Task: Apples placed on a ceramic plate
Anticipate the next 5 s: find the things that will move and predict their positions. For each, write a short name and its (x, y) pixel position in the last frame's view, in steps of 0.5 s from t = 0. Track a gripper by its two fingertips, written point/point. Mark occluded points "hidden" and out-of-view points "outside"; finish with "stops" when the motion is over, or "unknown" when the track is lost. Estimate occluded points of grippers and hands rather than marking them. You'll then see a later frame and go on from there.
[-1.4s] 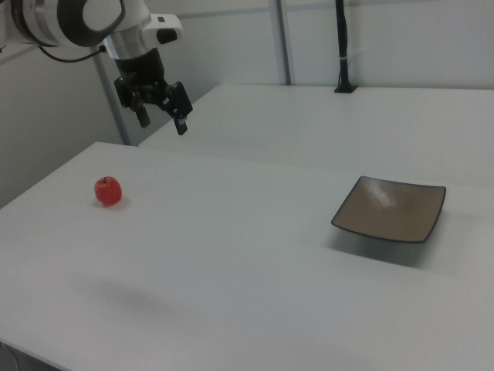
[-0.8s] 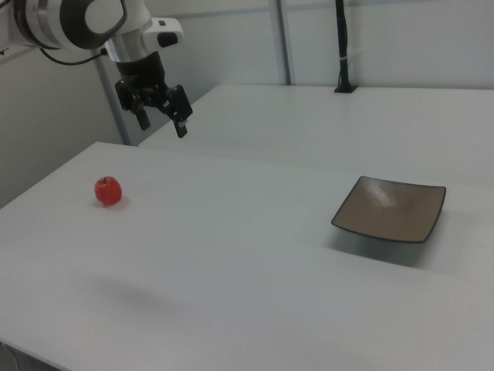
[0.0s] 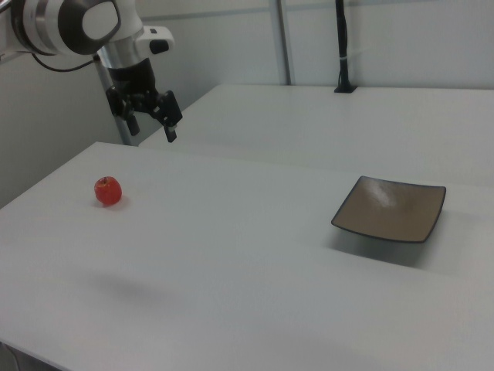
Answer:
red apple: (108, 191) (108, 191) (108, 191) (108, 191) (108, 191) (108, 191) (110, 189) (113, 186) (142, 169) (194, 142) (250, 136)
gripper: (172, 140)/(139, 134) (145, 137)/(113, 131) (135, 128)/(105, 124) (119, 143)/(91, 140) (120, 159)/(93, 158) (117, 170)/(91, 172) (120, 183)/(95, 186) (116, 187)/(98, 189) (135, 160)/(117, 162) (183, 131)/(165, 131) (263, 130)/(245, 127)

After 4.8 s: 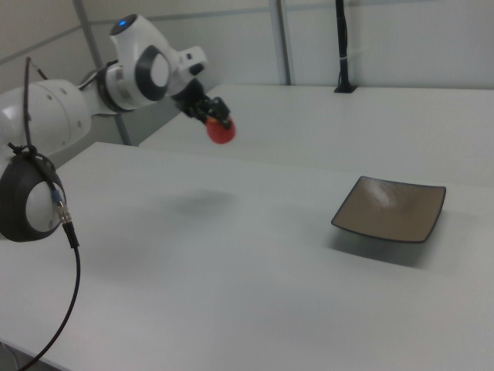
red apple: (221, 128) (282, 145) (344, 162) (380, 187) (390, 198) (390, 201) (390, 204) stops
gripper: (228, 127)/(210, 125) (297, 136)/(279, 133) (357, 162)/(338, 157) (391, 188)/(372, 181) (399, 200)/(380, 192) (397, 204)/(379, 193) (401, 211)/(375, 194) (408, 170)/(381, 153) (356, 120)/(331, 106) (223, 102)/(201, 87) (133, 131)/(108, 119)

